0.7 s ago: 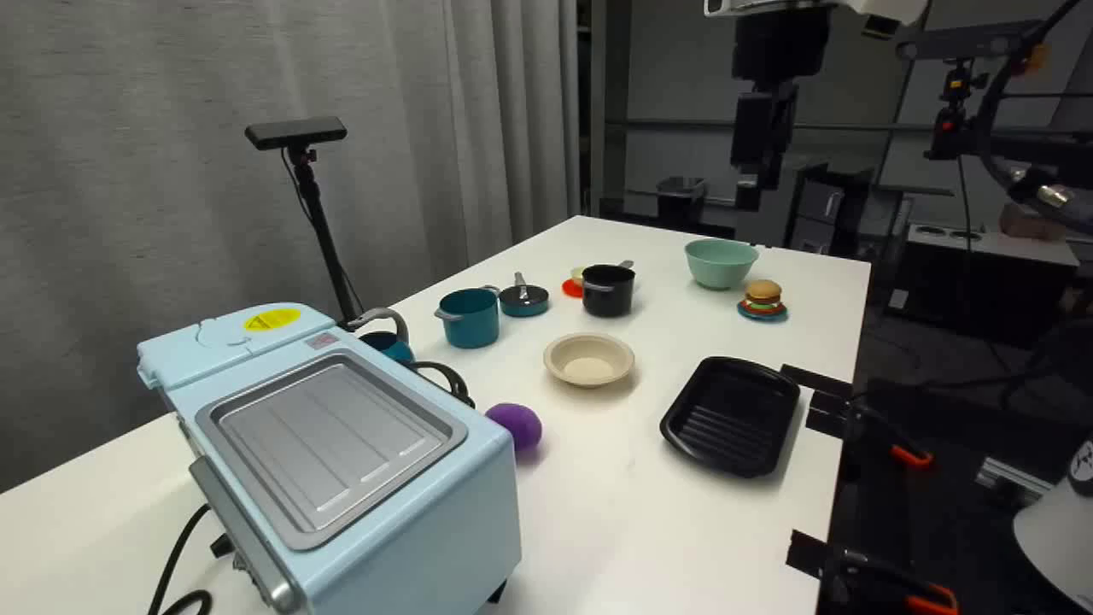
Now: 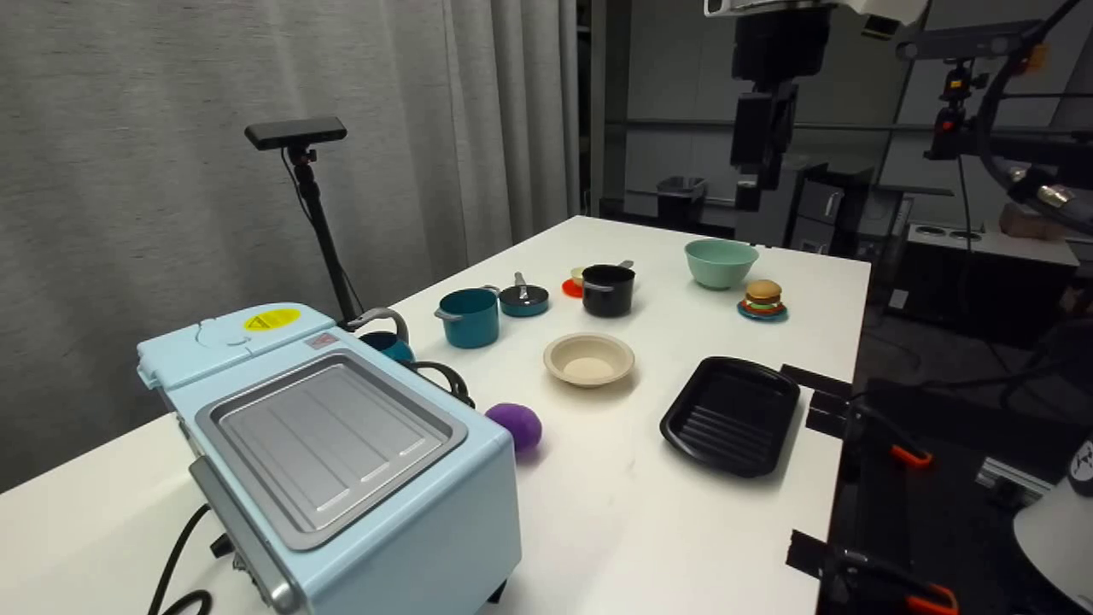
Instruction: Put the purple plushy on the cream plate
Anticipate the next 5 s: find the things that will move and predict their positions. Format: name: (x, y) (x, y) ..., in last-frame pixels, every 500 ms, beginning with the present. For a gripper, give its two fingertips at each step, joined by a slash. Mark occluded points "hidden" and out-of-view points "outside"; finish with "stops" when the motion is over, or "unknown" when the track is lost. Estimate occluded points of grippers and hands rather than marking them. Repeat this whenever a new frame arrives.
purple plushy: (511, 429) (511, 429) (511, 429) (511, 429) (511, 429) (511, 429) (511, 429) (511, 429) (508, 414) (505, 392) (501, 370)
gripper: (765, 186)/(747, 207) (765, 186)/(747, 207) (749, 192)/(727, 212) (663, 231)/(634, 256) (574, 300)/(541, 333) (533, 341)/(498, 376) (531, 349)/(496, 383) (532, 381)/(498, 419) (525, 396)/(494, 437) (517, 412)/(501, 434) (502, 373)/(494, 382)

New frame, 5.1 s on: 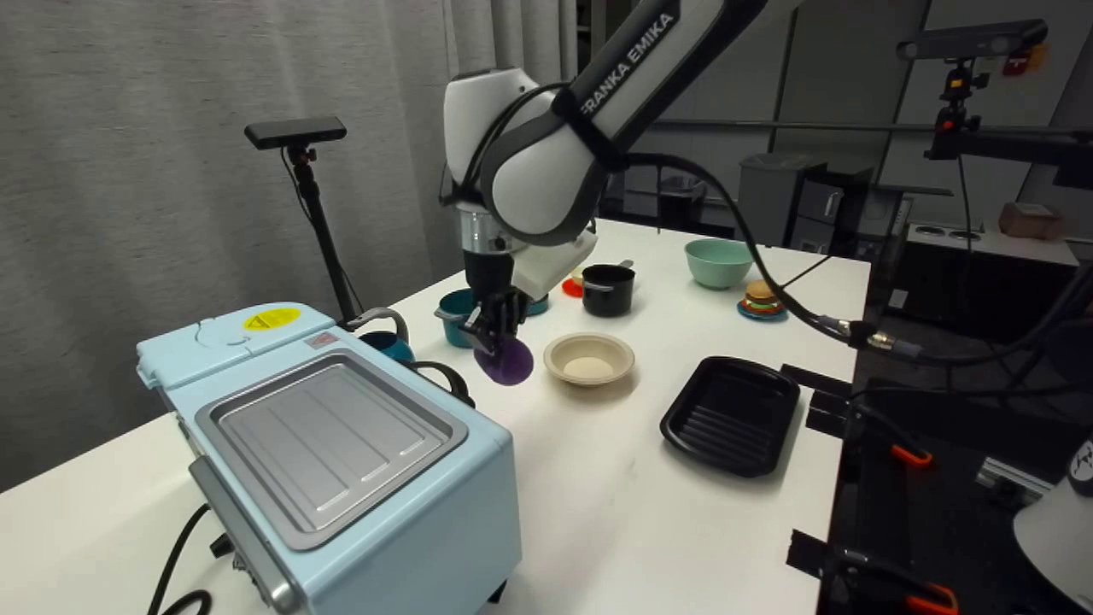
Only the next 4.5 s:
purple plushy: (502, 359) (547, 302) (586, 301) (582, 319) (578, 337) (574, 350) (571, 353) stops
gripper: (506, 354)/(498, 362) (551, 294)/(542, 300) (590, 298)/(581, 303) (600, 317)/(592, 322) (584, 329)/(576, 334) (581, 345)/(572, 351) (575, 338)/(546, 358) (571, 317)/(535, 340) (579, 307)/(543, 330) (579, 307)/(543, 330)

